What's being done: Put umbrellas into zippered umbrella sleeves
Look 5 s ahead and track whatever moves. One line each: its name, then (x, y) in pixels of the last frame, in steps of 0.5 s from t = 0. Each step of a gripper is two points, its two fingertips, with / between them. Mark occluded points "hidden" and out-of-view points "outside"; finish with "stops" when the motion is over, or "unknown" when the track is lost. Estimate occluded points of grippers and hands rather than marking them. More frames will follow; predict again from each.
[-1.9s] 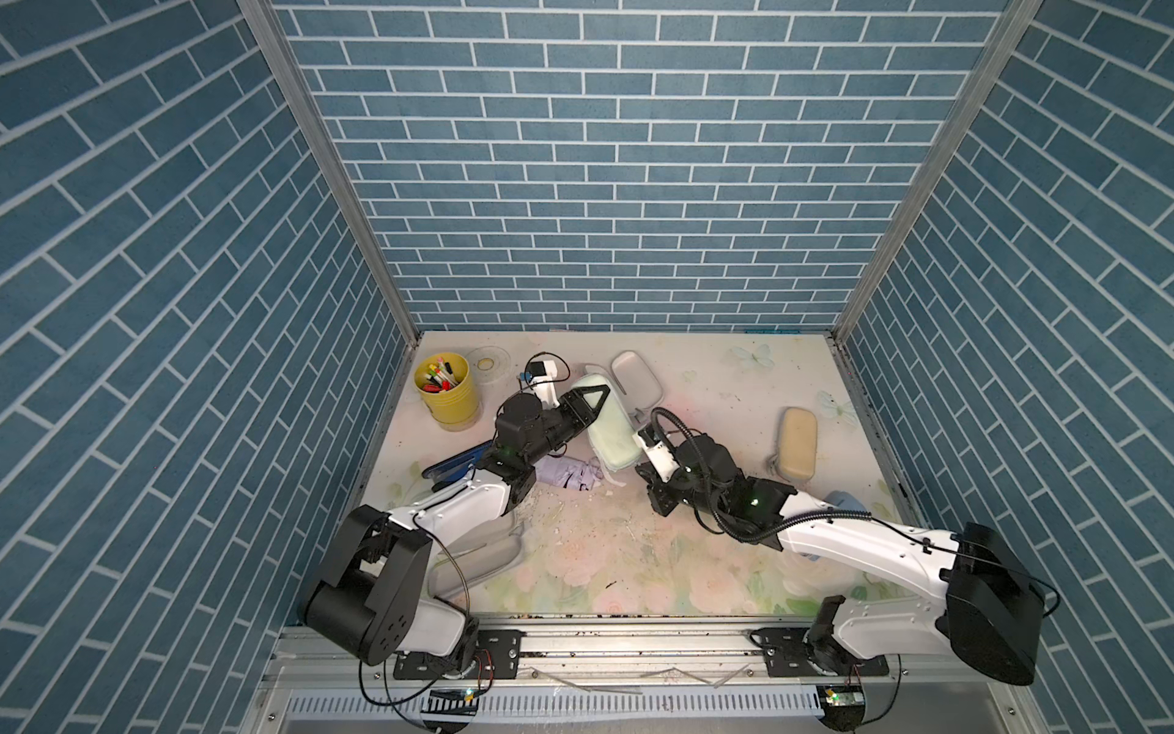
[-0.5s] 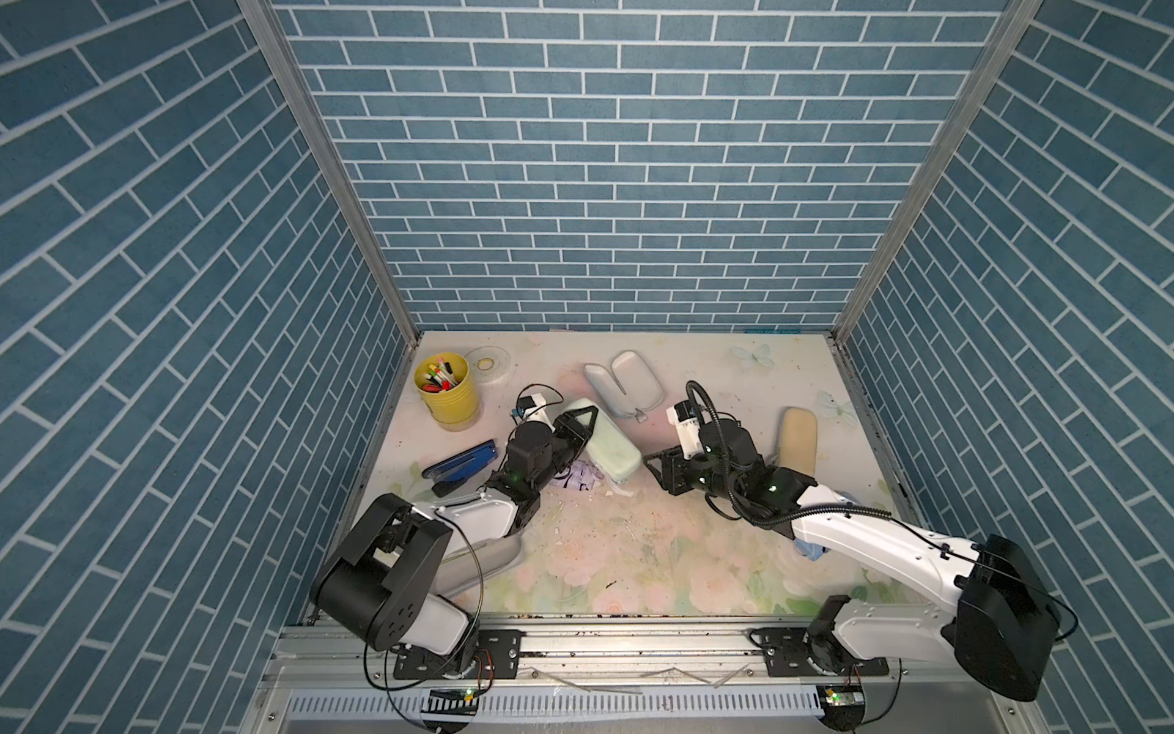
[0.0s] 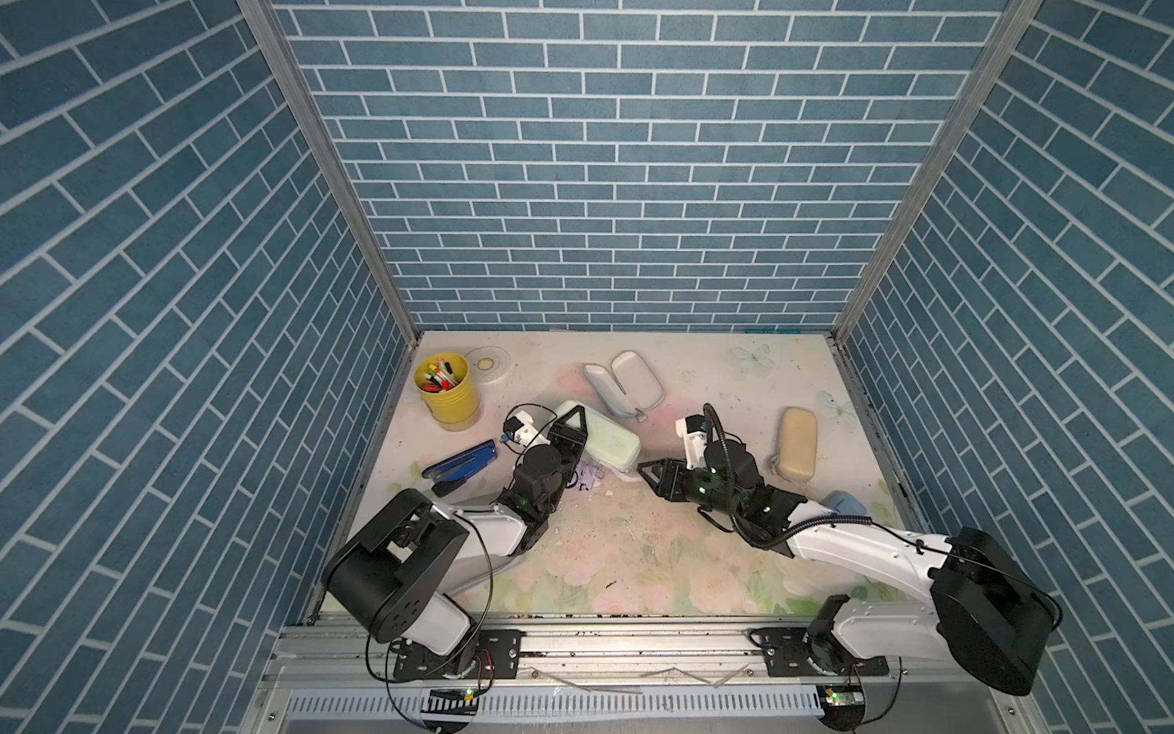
mint green zippered sleeve: (598, 435) (598, 431) (605, 422) (600, 415) (598, 414) (603, 418) (604, 418) (604, 420) (604, 420) (606, 408) (612, 399)
robot's left gripper: (579, 418)/(582, 408) (578, 414)/(581, 405) (586, 407)/(587, 398) (580, 399)/(580, 390) (580, 396)/(580, 387) (585, 399)/(586, 391) (588, 400)/(589, 391) (591, 401)/(593, 392) (592, 400)/(596, 392) (590, 386)/(594, 379) (601, 368)/(606, 365)
robot's right gripper: (639, 468)/(652, 469) (632, 463)/(640, 464) (626, 457)/(632, 458) (637, 450)/(647, 453) (654, 452)/(666, 448) (636, 458)/(647, 451) (637, 455)/(639, 453) (633, 464)/(634, 464) (630, 472)/(631, 471) (625, 465)/(627, 463) (639, 460)/(648, 453)

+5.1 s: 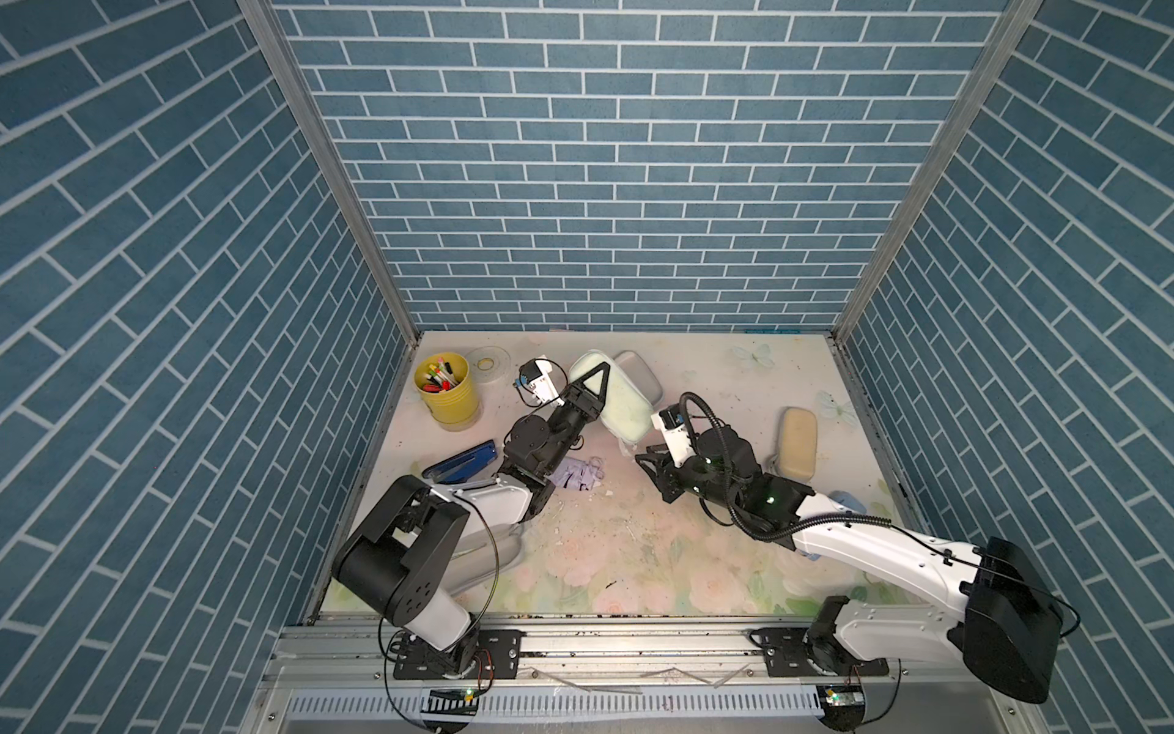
mint green zippered sleeve: (613, 398) (618, 393) (617, 393) (626, 398) (687, 429) (744, 462) (740, 462) stops
light blue zippered sleeve with pale lining: (624, 384) (624, 384) (624, 384) (624, 384) (624, 384) (624, 384) (624, 384) (625, 384) (632, 425) (642, 494) (642, 494)
robot's left gripper: (602, 368)/(607, 365) (608, 364)/(614, 361) (610, 364)/(615, 362) (608, 369)/(615, 366) (700, 420)/(709, 416) (729, 439)/(761, 436) (623, 381)/(665, 385) (541, 395)/(573, 388) (559, 428)/(591, 413) (571, 447)/(607, 439) (572, 477)/(606, 470)
robot's right gripper: (637, 457)/(647, 451) (631, 453)/(636, 449) (627, 451)/(628, 451) (613, 456)/(622, 449) (726, 409)/(747, 410) (758, 422)/(784, 428) (713, 388)/(737, 394) (648, 382)/(667, 383) (674, 444)/(675, 444) (759, 462)/(803, 481) (814, 517)/(844, 543)

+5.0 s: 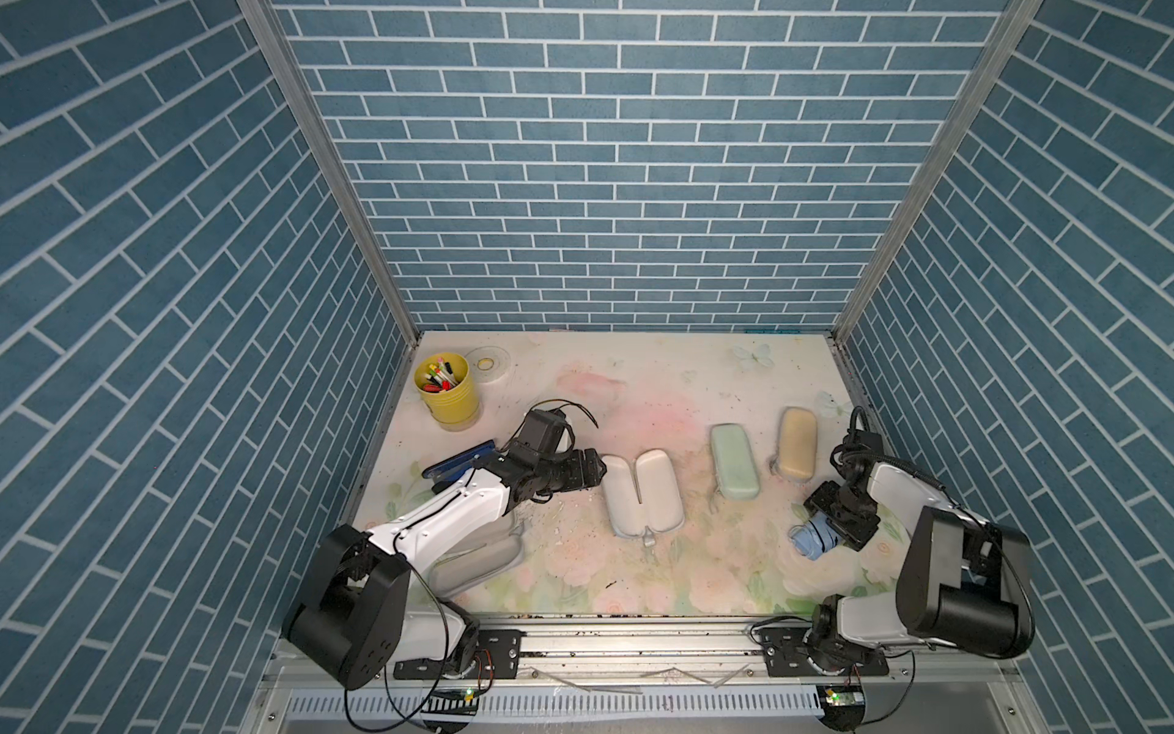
light blue zippered sleeve with pale lining: (642, 494) (644, 494) (650, 494) (664, 493) (667, 491) (665, 489) (664, 488) (657, 488) (648, 489) stops
folded light blue umbrella: (827, 525) (794, 490) (675, 457) (652, 480) (649, 492) (648, 492) (648, 490) (648, 490) hidden hidden hidden
robot's left gripper: (572, 477)/(606, 470) (594, 486)/(617, 479) (623, 501)/(626, 500) (634, 496)/(636, 495) (633, 497)/(635, 496) (631, 497)/(636, 495) (614, 500)/(629, 493) (626, 497)/(632, 494) (606, 496)/(620, 487) (623, 494)/(640, 486) (628, 495)/(642, 488)
robot's right gripper: (814, 517)/(844, 543) (784, 484)/(800, 492) (652, 453)/(666, 455) (638, 483)/(653, 483) (633, 487)/(664, 487) (642, 480)/(653, 480) (668, 459)/(699, 463) (641, 482)/(669, 485) (633, 494)/(645, 494) (664, 466)/(678, 472) (656, 482)/(659, 484)

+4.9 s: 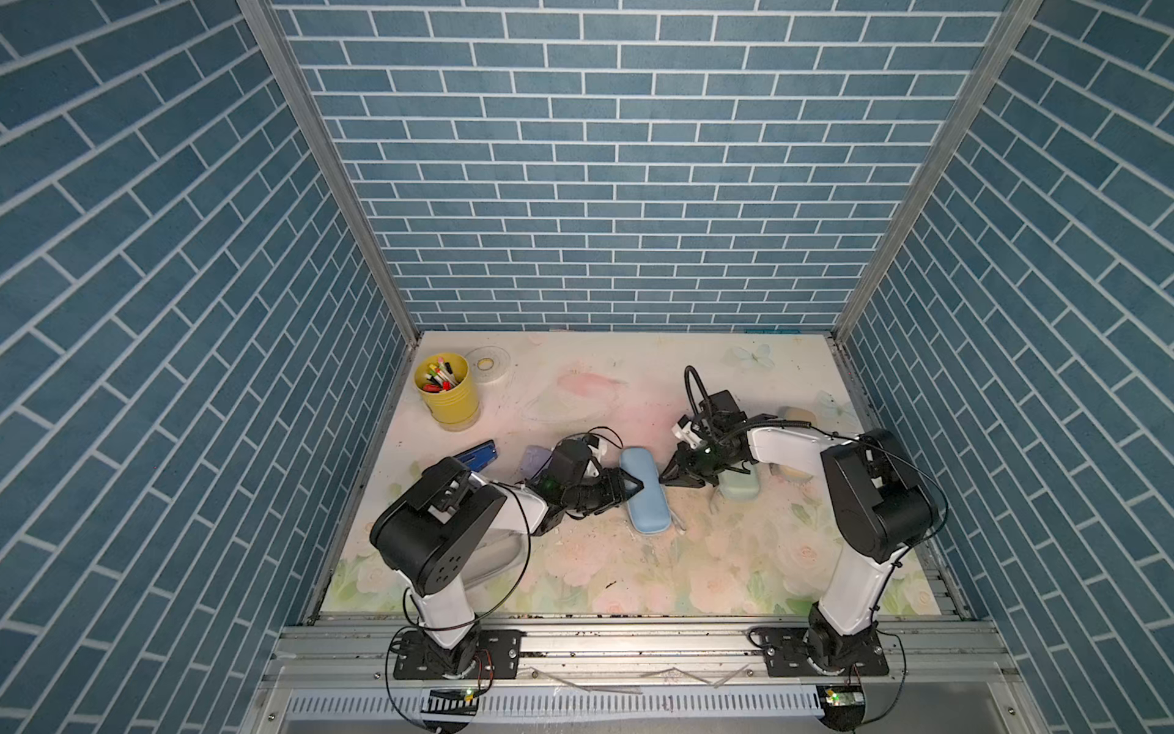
light blue zippered sleeve with pale lining: (644, 490) (646, 489) (647, 487) (640, 477) (637, 440) (626, 425) (616, 418) (613, 418) (614, 418) (623, 432) (627, 439)
robot's left gripper: (626, 495)/(643, 487) (634, 490)/(640, 487) (636, 489)/(641, 486) (617, 471)/(630, 464) (618, 460)/(635, 451) (629, 442)/(634, 437) (615, 430)/(621, 425) (615, 437)/(621, 432) (616, 438)/(622, 433) (620, 452)/(627, 449) (614, 460)/(621, 457)
robot's right gripper: (659, 482)/(664, 484) (654, 475)/(672, 485) (644, 477)/(655, 484) (644, 468)/(647, 471) (643, 429)/(646, 433) (639, 414)/(643, 421) (648, 455)/(659, 448) (631, 455)/(643, 444) (630, 446)/(633, 443) (656, 405)/(656, 405) (677, 406)/(702, 396)

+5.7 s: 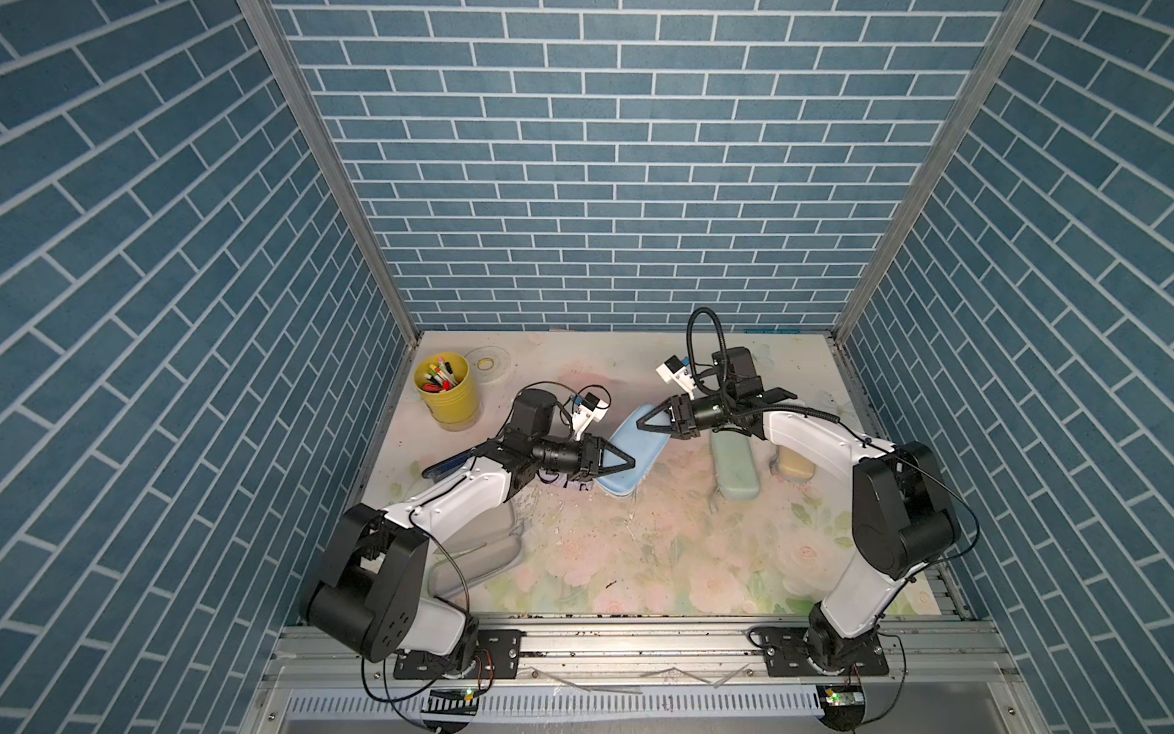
light blue zippered sleeve with pale lining: (633, 450) (623, 429) (614, 404) (620, 407) (606, 406) (592, 402) (597, 406) (602, 403) (610, 404) (618, 413) (634, 422)
robot's left gripper: (629, 467)/(635, 464) (573, 434)/(590, 418) (600, 448)/(619, 424) (605, 420)/(618, 400) (601, 400)/(606, 391) (581, 396)/(587, 387) (588, 400)/(594, 392) (590, 398)/(594, 390) (607, 398)/(610, 390) (613, 411)/(616, 405) (637, 415)/(640, 409)
robot's right gripper: (637, 426)/(642, 430) (643, 394)/(648, 401) (636, 393)/(640, 403) (642, 399)/(645, 410) (635, 403)/(639, 420) (636, 440)/(652, 436) (627, 443)/(634, 439) (636, 436)/(636, 436) (645, 418)/(645, 417) (669, 412)/(689, 404) (624, 433)/(628, 433)

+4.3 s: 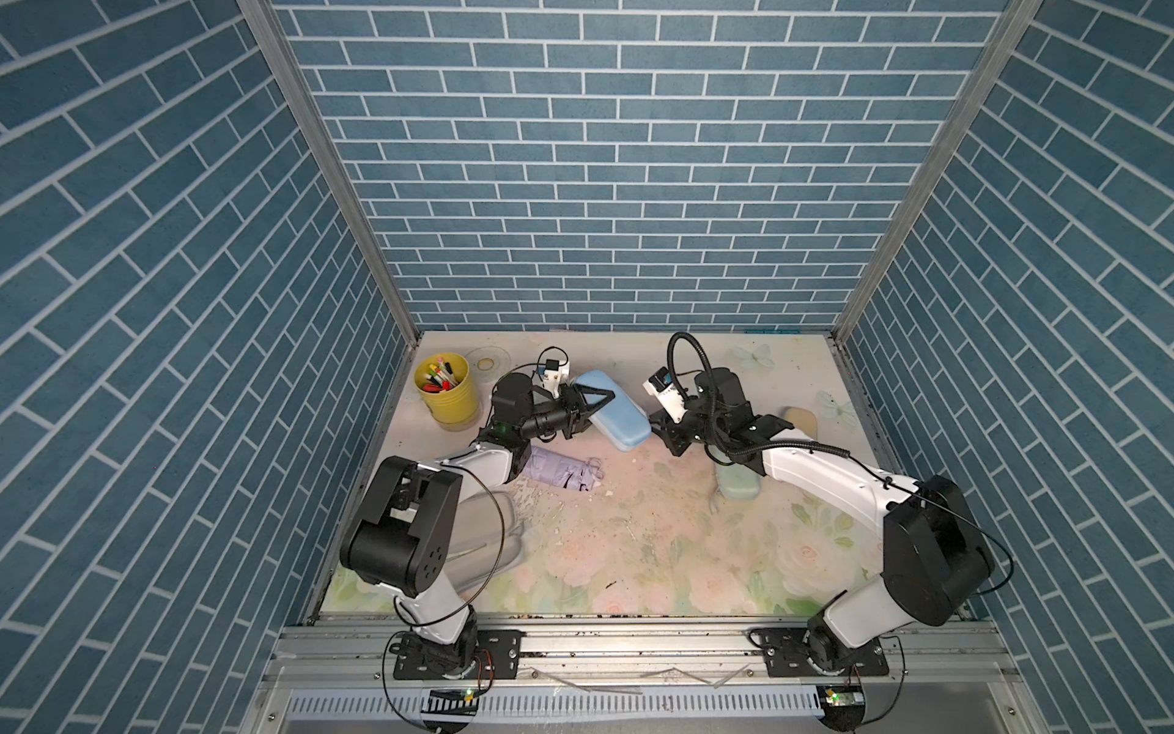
light blue zippered sleeve with pale lining: (613, 409) (624, 417) (639, 418) (640, 399) (638, 393) (632, 400) (624, 401) (620, 405) (617, 404) (613, 413) (603, 410)
robot's left gripper: (612, 403)/(614, 395) (625, 408)/(629, 404) (637, 407)/(643, 397) (589, 448)/(608, 427) (603, 439)/(613, 420) (611, 424)/(615, 414) (603, 421)/(605, 412) (602, 426)/(605, 417) (600, 424)/(602, 415) (590, 430)/(593, 420) (572, 427)/(576, 417)
robot's right gripper: (647, 423)/(651, 418) (640, 424)/(650, 422) (622, 431)/(623, 432) (628, 398)/(634, 404) (623, 388)/(627, 395) (616, 396)/(619, 404) (649, 406)/(662, 410) (615, 443)/(630, 436) (620, 436)/(620, 436) (659, 407)/(659, 407) (614, 446)/(631, 435)

